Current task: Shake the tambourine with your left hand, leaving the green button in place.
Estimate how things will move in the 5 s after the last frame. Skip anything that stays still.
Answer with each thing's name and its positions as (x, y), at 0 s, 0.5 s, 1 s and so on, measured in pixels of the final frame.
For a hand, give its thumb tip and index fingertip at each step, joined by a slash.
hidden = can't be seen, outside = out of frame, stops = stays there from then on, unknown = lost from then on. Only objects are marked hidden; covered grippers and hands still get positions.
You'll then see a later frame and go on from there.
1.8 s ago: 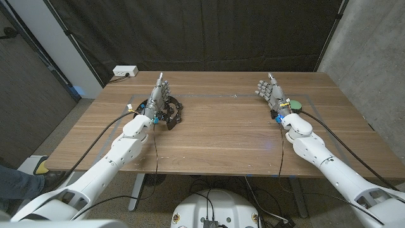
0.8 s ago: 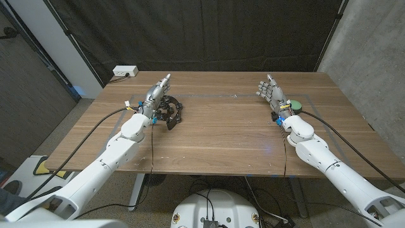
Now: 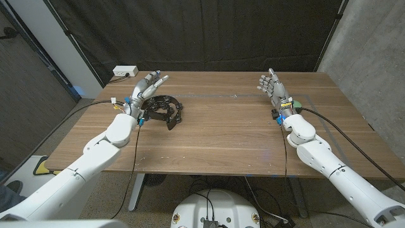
left robot hand: (168, 77)/(159, 72) (166, 84)/(153, 70) (159, 91)/(144, 71) (152, 97)/(140, 72) (147, 101)/(141, 74) (146, 103)/(146, 79) (146, 106)/(151, 85) (151, 110)/(156, 91) (155, 112)/(159, 96) (158, 114)/(162, 101) (160, 117)/(164, 104)
right robot hand: (270, 68)/(262, 76) (271, 68)/(263, 76) (273, 66)/(265, 74) (275, 65)/(267, 73) (277, 66)/(270, 74) (278, 68)/(270, 76) (278, 70)/(271, 77) (278, 70)/(271, 77) (279, 70)/(272, 78) stops

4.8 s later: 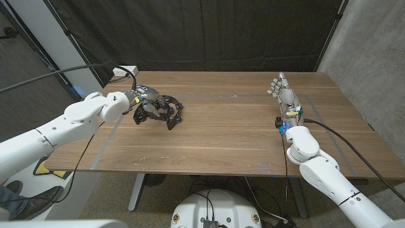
black half-moon tambourine: (159, 111) (159, 111) (159, 111) (159, 111) (159, 111) (159, 111) (159, 111) (161, 109) (163, 109) (163, 103) (165, 89)
left robot hand: (159, 115)/(163, 103) (160, 119)/(164, 106) (161, 122)/(165, 109) (163, 125)/(165, 111) (162, 123)/(165, 111) (162, 122)/(165, 111) (163, 120)/(166, 111) (166, 118)/(170, 111) (170, 118)/(174, 111) (170, 112)/(174, 106) (171, 98)/(174, 91)

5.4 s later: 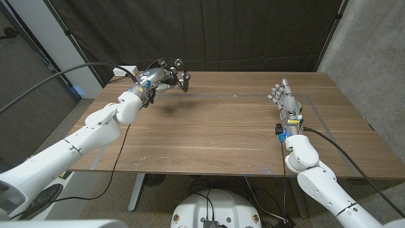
black half-moon tambourine: (167, 77) (172, 66) (176, 65) (166, 65) (165, 63) (199, 62) (210, 79) (192, 64) (183, 73) (174, 73) (156, 68)
left robot hand: (173, 86)/(173, 77) (180, 70)/(175, 61) (182, 62)/(173, 60) (167, 60)/(160, 61) (165, 58)/(159, 60) (205, 61)/(197, 56) (217, 82)/(214, 73) (199, 70)/(197, 60) (189, 76)/(182, 67) (177, 71)/(169, 68) (151, 63)/(147, 65)
right robot hand: (284, 79)/(276, 85) (279, 80)/(271, 86) (280, 81)/(271, 87) (281, 82)/(272, 88) (282, 83)/(272, 90) (283, 85)/(273, 91) (282, 87)/(272, 93) (278, 88)/(270, 94) (275, 85)/(266, 91) (271, 84)/(263, 91) (271, 85)/(263, 92)

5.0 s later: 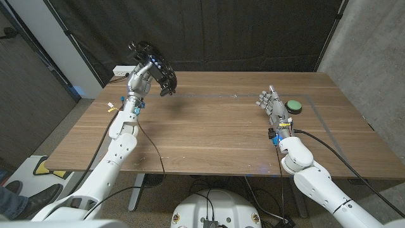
black half-moon tambourine: (156, 68) (160, 65) (178, 66) (186, 65) (182, 65) (179, 72) (163, 66) (149, 65) (156, 63) (173, 65) (184, 67)
left robot hand: (151, 63)/(147, 65) (159, 60)/(152, 60) (185, 64)/(177, 58) (193, 70)/(189, 60) (189, 70)/(185, 60) (185, 73)/(177, 65) (163, 63)/(155, 62) (146, 62)/(140, 63) (158, 60)/(150, 58) (181, 66)/(174, 58) (191, 74)/(189, 64)

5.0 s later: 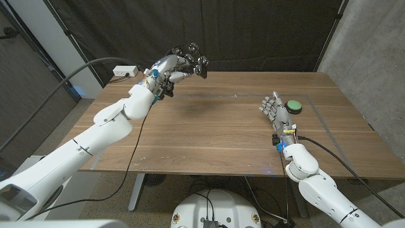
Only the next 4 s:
black half-moon tambourine: (184, 67) (177, 73) (175, 85) (165, 83) (150, 72) (150, 66) (161, 62) (168, 61) (175, 59)
left robot hand: (191, 74)/(189, 64) (183, 79)/(179, 69) (180, 85)/(173, 78) (165, 79)/(157, 77) (149, 67)/(141, 68) (155, 62)/(146, 60) (172, 61)/(162, 54) (177, 66)/(172, 57) (183, 70)/(182, 60)

